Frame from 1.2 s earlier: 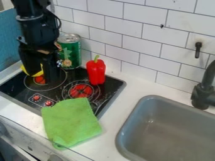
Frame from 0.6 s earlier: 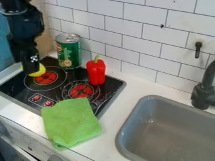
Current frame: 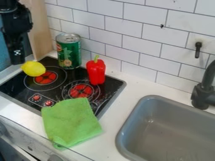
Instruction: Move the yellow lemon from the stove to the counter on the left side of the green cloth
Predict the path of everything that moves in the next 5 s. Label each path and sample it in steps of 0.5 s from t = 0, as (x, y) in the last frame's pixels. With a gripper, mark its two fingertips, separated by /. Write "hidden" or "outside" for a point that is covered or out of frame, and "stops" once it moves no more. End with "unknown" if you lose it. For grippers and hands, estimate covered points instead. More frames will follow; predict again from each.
yellow lemon: (34, 69) (34, 69) (34, 69) (34, 69) (32, 71) (30, 73) (29, 79) (29, 90) (26, 97) (22, 103) (20, 106)
black robot gripper: (18, 64)/(12, 53) (24, 66)/(18, 56) (28, 69)/(23, 59) (31, 72)/(27, 62) (31, 75)/(25, 65) (30, 78)/(22, 68) (30, 84)/(20, 75) (31, 96)/(21, 86) (29, 105)/(18, 94) (27, 110)/(15, 100) (30, 109)/(13, 98)

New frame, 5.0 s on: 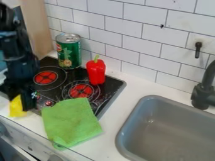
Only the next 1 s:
yellow lemon: (20, 106) (29, 113) (29, 113)
black robot gripper: (30, 109)/(13, 98) (33, 91)/(18, 84) (47, 79)/(33, 73)

